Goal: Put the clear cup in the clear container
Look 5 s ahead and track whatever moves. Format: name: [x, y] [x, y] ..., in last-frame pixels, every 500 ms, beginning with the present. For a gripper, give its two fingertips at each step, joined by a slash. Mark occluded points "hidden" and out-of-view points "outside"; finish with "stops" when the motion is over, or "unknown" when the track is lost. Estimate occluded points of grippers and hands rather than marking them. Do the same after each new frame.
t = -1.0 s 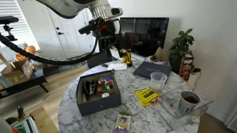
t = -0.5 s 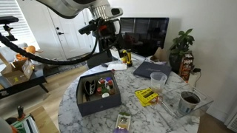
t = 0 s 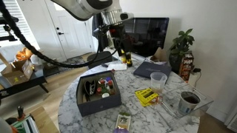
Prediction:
clear plastic cup: [158, 82] [158, 82] [158, 82] [159, 82] [161, 82] [162, 81] [166, 77] [174, 62] [182, 69] [169, 86] [165, 92]
gripper: [129, 59]/[122, 56] [138, 70]/[133, 65] [139, 73]/[138, 66] [147, 80]/[150, 73] [154, 81]/[159, 75] [163, 83]/[166, 81] [163, 78]/[164, 78] [167, 59]/[167, 59] [188, 63]/[188, 63] [161, 82]/[162, 82] [161, 86]/[162, 86]

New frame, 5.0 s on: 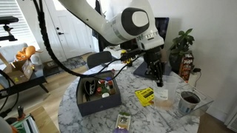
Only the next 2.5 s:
clear plastic cup: [165, 92] [169, 86] [174, 86] [175, 92] [175, 96] [175, 98]
gripper: [161, 86]/[162, 86] [165, 79]/[165, 79] [171, 81]/[171, 81] [171, 88]/[172, 87] [171, 91]/[172, 91] [170, 95]/[171, 94]

